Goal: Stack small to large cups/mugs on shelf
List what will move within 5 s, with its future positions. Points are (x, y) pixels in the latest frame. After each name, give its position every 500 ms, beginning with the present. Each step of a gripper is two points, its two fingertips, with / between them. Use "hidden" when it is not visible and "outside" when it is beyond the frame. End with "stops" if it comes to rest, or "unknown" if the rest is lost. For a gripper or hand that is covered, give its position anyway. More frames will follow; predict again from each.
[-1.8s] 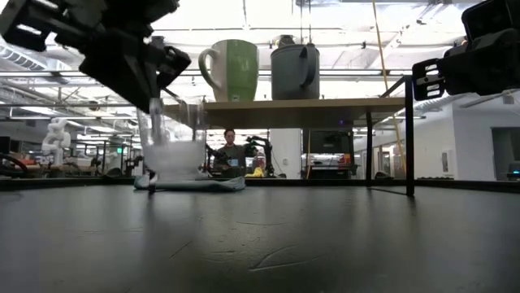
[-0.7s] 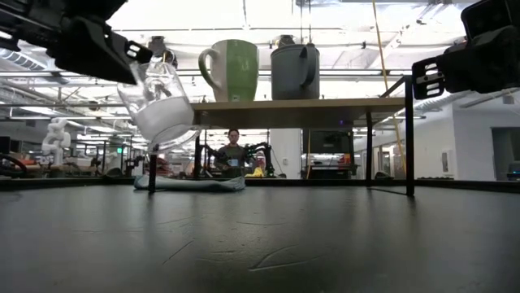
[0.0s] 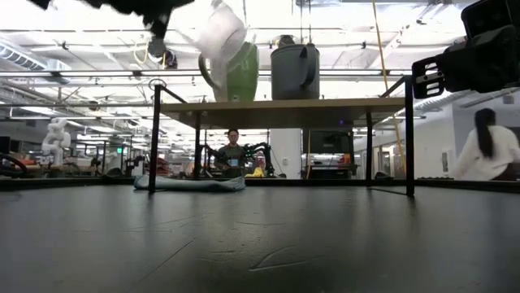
clear glass mug: (215, 37) (279, 12) (328, 2) (355, 3) (362, 8) (357, 23) (352, 37) (353, 56) (354, 69) (354, 69) (356, 64)
left gripper: (192, 2)/(195, 0) outside outside outside outside (349, 11)/(353, 6) (347, 15)/(351, 10) (350, 36)/(354, 30) (352, 51)/(357, 45) (352, 49)/(357, 43) (352, 36)/(359, 30)

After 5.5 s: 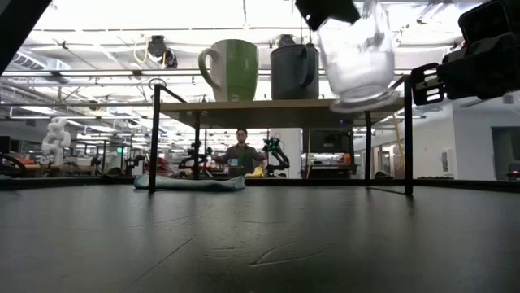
clear glass mug: (358, 59) (377, 73) (363, 98) (357, 119) (360, 128) (363, 138) (364, 148) (365, 155) (364, 155) stops
left gripper: (353, 24)/(361, 17) (371, 37)/(379, 29) (359, 61)/(369, 54) (355, 85)/(365, 78) (358, 93)/(368, 86) (360, 102)/(371, 94) (361, 110)/(372, 103) (361, 116)/(373, 108) (359, 116)/(371, 109) (356, 115)/(369, 108) (355, 111)/(368, 105)

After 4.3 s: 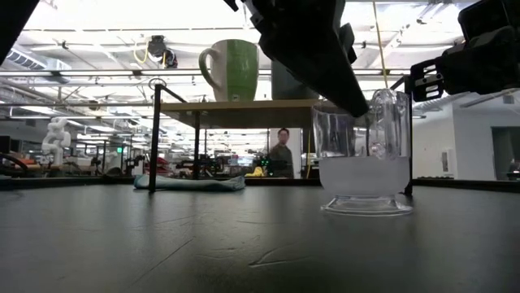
left gripper: (357, 117)/(369, 110) (356, 113)/(368, 106) (355, 108)/(367, 102) (354, 106)/(366, 100) outside outside outside outside (175, 7)/(181, 2) (155, 31)/(161, 24) (147, 68)/(152, 61)

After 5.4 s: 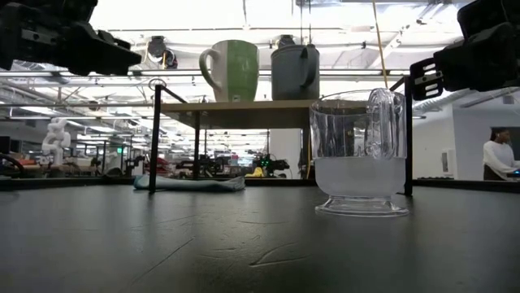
left gripper: (136, 64)/(141, 56) (115, 80)/(120, 72) (110, 98)/(116, 90) stops
right gripper: (414, 99)/(410, 65) (414, 98)/(410, 64) (414, 98)/(410, 63) (411, 88)/(408, 54) (395, 72)/(392, 38) (364, 50)/(357, 14) (345, 51)/(336, 14) (334, 67)/(324, 29) (327, 76)/(316, 36) (331, 83)/(318, 45) (335, 98)/(320, 60)

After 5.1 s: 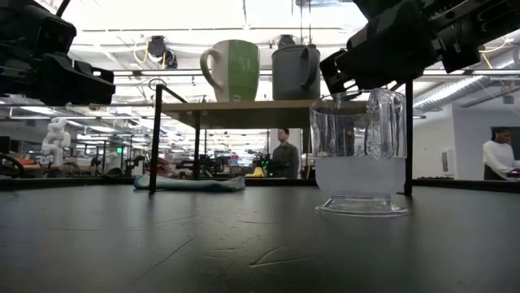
right gripper: (336, 101)/(320, 63) (336, 100)/(321, 61) (335, 98)/(321, 59) (336, 97)/(320, 60) (336, 97)/(318, 62) (337, 98)/(317, 66) (343, 104)/(320, 71) (347, 110)/(323, 76) (349, 112)/(324, 79) (344, 112)/(323, 83) (339, 110)/(322, 88)

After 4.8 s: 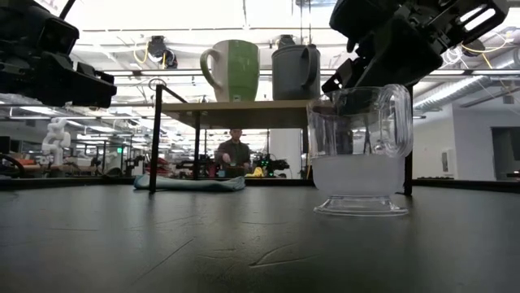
clear glass mug: (359, 151) (355, 135) (356, 144) (355, 148) (354, 149) (355, 149) (357, 149) (357, 149) (358, 149) (362, 148) (363, 148)
right gripper: (340, 112)/(322, 87) (339, 107)/(323, 89) (341, 106)/(323, 80) (336, 105)/(323, 74) (337, 106)/(325, 75) (346, 106)/(331, 80) (351, 105)/(332, 78) (348, 100)/(326, 70) (331, 106)/(320, 80) (331, 109)/(316, 83) (331, 110)/(313, 84)

